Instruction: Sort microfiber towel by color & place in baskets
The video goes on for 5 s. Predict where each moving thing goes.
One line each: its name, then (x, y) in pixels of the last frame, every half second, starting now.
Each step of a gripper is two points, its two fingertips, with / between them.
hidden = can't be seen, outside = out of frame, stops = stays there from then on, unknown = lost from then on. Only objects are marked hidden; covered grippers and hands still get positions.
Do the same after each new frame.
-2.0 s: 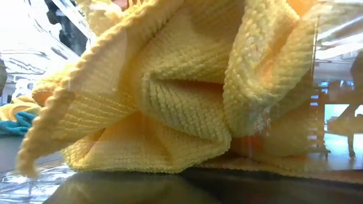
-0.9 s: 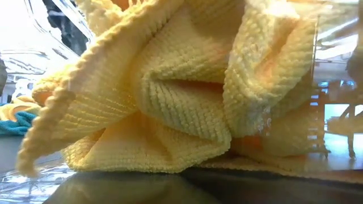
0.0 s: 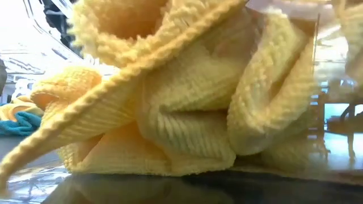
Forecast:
yellow microfiber towel: (22, 109) (22, 109) (22, 109) (22, 109) (24, 106) (45, 77) (71, 40) hidden hidden hidden hidden
robot's left gripper: (88, 63)/(84, 52) (69, 70)/(59, 64) (43, 94)/(30, 95) (48, 106)/(44, 107) (45, 120)/(44, 120) (67, 64)/(67, 63) outside outside outside outside outside
robot's right gripper: (290, 69)/(289, 69) (306, 117)/(302, 118) outside/(266, 40) outside outside outside outside outside outside outside outside

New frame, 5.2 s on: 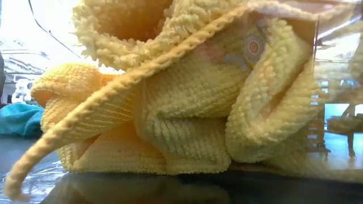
clear plastic bin: (164, 96) (164, 96) (173, 96) (181, 95) stops
yellow microfiber towel: (192, 95) (192, 95) (200, 102) (215, 103) (216, 100) stops
yellow microfiber towel: hidden hidden (255, 14) (255, 16) (248, 11) stops
teal microfiber towel: (22, 120) (22, 120) (22, 120) (36, 121) (40, 121) (41, 122) (43, 123) (45, 124) (68, 77) (91, 31) (105, 3)
robot's left gripper: outside outside outside outside (75, 53)/(54, 44) (56, 97)/(38, 97) (36, 133)/(28, 134) (31, 140)/(30, 140) (61, 86)/(61, 86) outside outside
robot's right gripper: outside outside (320, 119)/(319, 119) (327, 91)/(315, 97) outside outside outside outside outside outside outside

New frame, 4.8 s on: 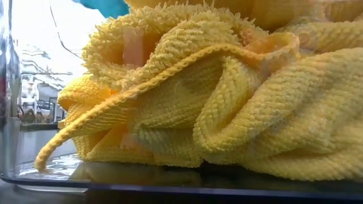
robot's left gripper: outside outside outside outside outside outside outside outside outside (123, 38)/(131, 35) (112, 79)/(121, 78)
robot's right gripper: outside outside outside outside outside (283, 33)/(283, 33) (289, 60)/(289, 60) (300, 105)/(300, 105) (306, 127)/(306, 127) (306, 123)/(308, 123) (289, 79)/(300, 85)

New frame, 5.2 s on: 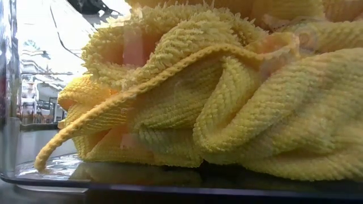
yellow microfiber towel: (216, 100) (216, 100) (216, 100) (216, 100) (216, 100) (216, 100) (216, 100) (216, 100) (216, 100) (216, 103) (220, 121)
yellow microfiber towel: (247, 10) (247, 10) (247, 10) (247, 10) (247, 10) (247, 10) (247, 10) (247, 10) (247, 10) (251, 13) (216, 35)
robot's left gripper: (111, 85)/(120, 85) (113, 112)/(123, 114) (121, 117)/(124, 117) (119, 99)/(119, 99) (126, 27)/(126, 27) outside outside outside outside outside (191, 81)/(192, 79)
robot's right gripper: (280, 57)/(291, 66) (275, 17)/(283, 31) (278, 8)/(285, 25) outside/(284, 18) outside/(289, 9) outside outside outside outside outside outside

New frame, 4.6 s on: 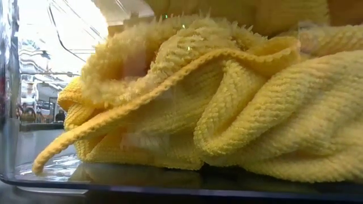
yellow microfiber towel: (216, 104) (221, 125) (218, 113) stops
yellow microfiber towel: (252, 14) (208, 40) (204, 27) stops
robot's left gripper: outside (191, 81)/(192, 79) outside outside outside outside (113, 30)/(116, 26) (107, 74)/(114, 75) (97, 105)/(110, 108) (94, 128)/(110, 129) (103, 130)/(104, 130)

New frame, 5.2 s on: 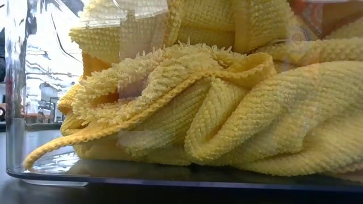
robot's left gripper: (109, 121)/(110, 121) (140, 60)/(140, 60) (166, 2)/(167, 1) outside outside outside outside outside outside outside (176, 16)/outside
robot's right gripper: outside outside outside outside outside outside outside outside outside (287, 21)/(287, 21) (305, 92)/(304, 92)

